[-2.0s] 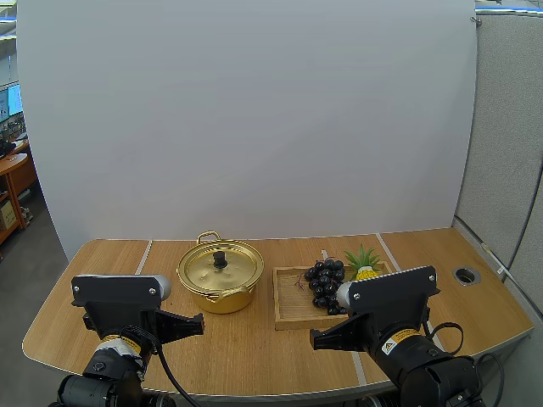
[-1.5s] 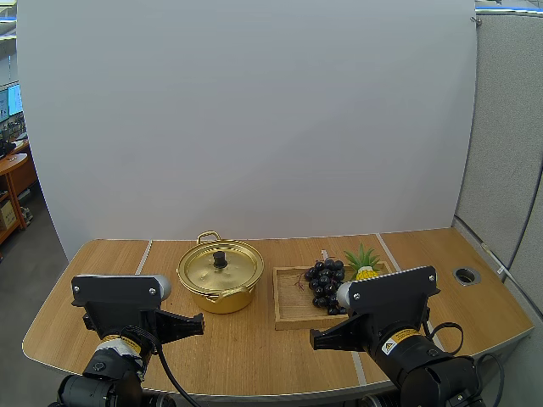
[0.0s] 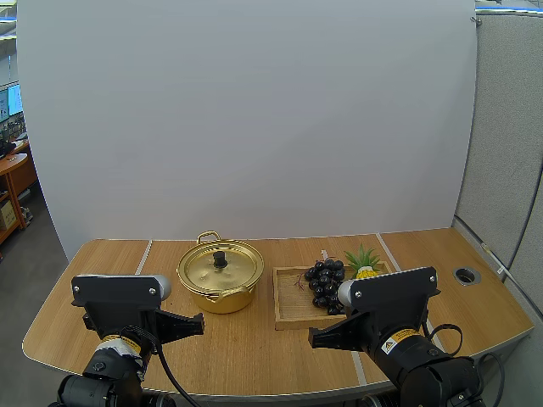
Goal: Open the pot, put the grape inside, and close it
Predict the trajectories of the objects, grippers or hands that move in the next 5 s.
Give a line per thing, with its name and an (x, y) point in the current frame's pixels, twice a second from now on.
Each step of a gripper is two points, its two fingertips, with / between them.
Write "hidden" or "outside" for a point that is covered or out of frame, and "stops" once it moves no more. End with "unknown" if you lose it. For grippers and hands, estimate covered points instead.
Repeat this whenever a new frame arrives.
left gripper: (139, 283)/(144, 283) (115, 226)/(121, 226) (89, 145)/(97, 146) (109, 144)/(115, 146) (162, 172)/(170, 176) (191, 191)/(193, 205) (212, 180)/(197, 210) (230, 185)/(221, 208) (216, 229)/(238, 242) (214, 248)/(235, 260) (214, 258)/(235, 270)
right gripper: (351, 295)/(356, 294) (356, 260)/(362, 259) (365, 227)/(372, 226) (362, 217)/(369, 216) (352, 230)/(360, 229) (339, 252)/(361, 249) (327, 256)/(374, 249) stops

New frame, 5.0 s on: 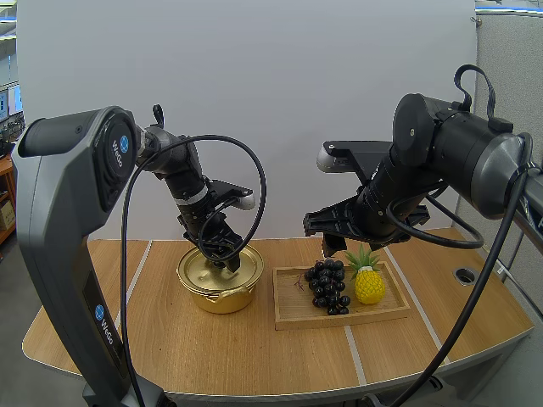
gold pot lid with black knob: (221, 266) (216, 254) (204, 173) (184, 38) hidden hidden hidden hidden hidden hidden hidden
bunch of dark grapes: (327, 286) (327, 286) (327, 286) (327, 286) (327, 286) (327, 286) (327, 286) (327, 286) (327, 285) (324, 265) (294, 233)
left gripper: (214, 258)/(235, 270) (212, 245)/(224, 253) (203, 166)/(211, 170) (181, 36)/(191, 40) outside outside outside outside outside outside outside
right gripper: (327, 256)/(374, 249) (327, 256)/(374, 249) (327, 256)/(374, 249) (326, 255)/(373, 249) (319, 266)/(359, 260) (315, 273)/(353, 268) (312, 280)/(347, 275) (310, 286)/(342, 281) (314, 284)/(336, 281) (314, 259)/(332, 257) (283, 223)/(303, 220)

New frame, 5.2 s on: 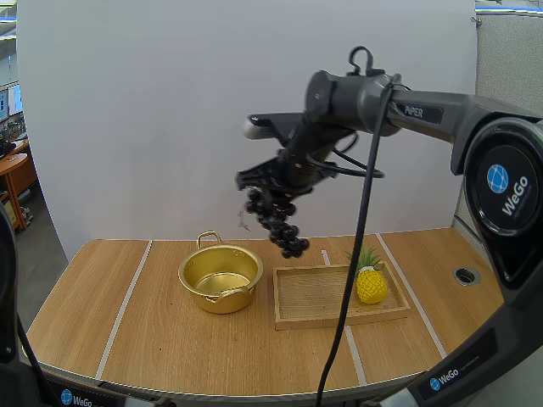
bunch of dark grapes: (276, 220) (218, 222) (219, 242) (219, 261) (220, 270) stops
right gripper: (264, 209)/(284, 206) (205, 214)/(226, 209) (208, 237)/(227, 233) (211, 261)/(229, 256) (212, 274)/(229, 268) (205, 279)/(234, 271) (203, 262)/(238, 251) (207, 222)/(245, 210) (228, 202)/(260, 193) (265, 203)/(286, 202) (303, 216)/(322, 221)

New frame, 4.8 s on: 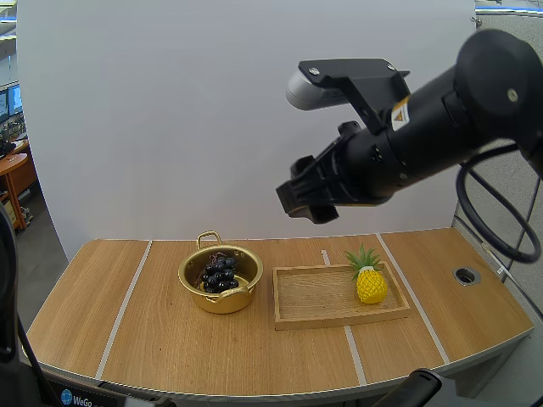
gold pot lid with black knob: hidden hidden hidden hidden (182, 18) (208, 108) (217, 193) (219, 241) (220, 257) (219, 265) (219, 266)
left gripper: outside outside outside outside outside (204, 99)/(212, 105) (214, 183)/(221, 189) (216, 232)/(223, 239) (217, 249)/(224, 256) (217, 258)/(223, 266) (214, 257)/(227, 272)
right gripper: (295, 215)/(320, 222) (314, 216)/(326, 219) (319, 214)/(329, 216) (324, 212)/(334, 214) (325, 212)/(336, 214) (328, 211)/(338, 213) stops

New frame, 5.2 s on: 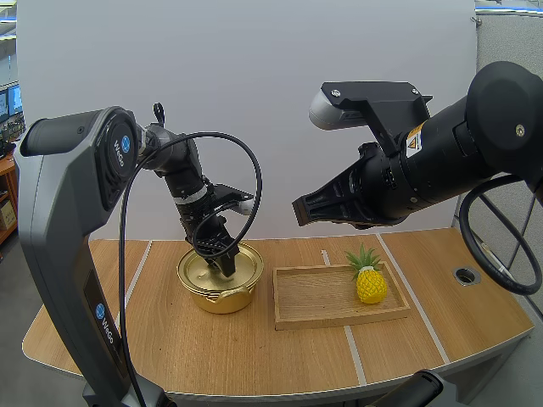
left gripper: (212, 256)/(229, 275) (211, 215)/(228, 233) (206, 131)/(210, 154) (186, 62)/(176, 93) (133, 35)/(127, 57) (103, 79)/(102, 89) (114, 159)/(118, 164) (129, 199)/(136, 200) (145, 232)/(152, 233) (152, 271)/(157, 272) (151, 284)/(157, 285)
right gripper: (330, 210)/(340, 212) (330, 210)/(340, 212) (330, 210)/(340, 212) (330, 210)/(341, 212) (355, 195)/(364, 196) (391, 184)/(399, 184) (390, 214)/(398, 214) (383, 219)/(390, 218) (369, 249)/(375, 248) (362, 284)/(367, 284) (361, 293)/(367, 292)

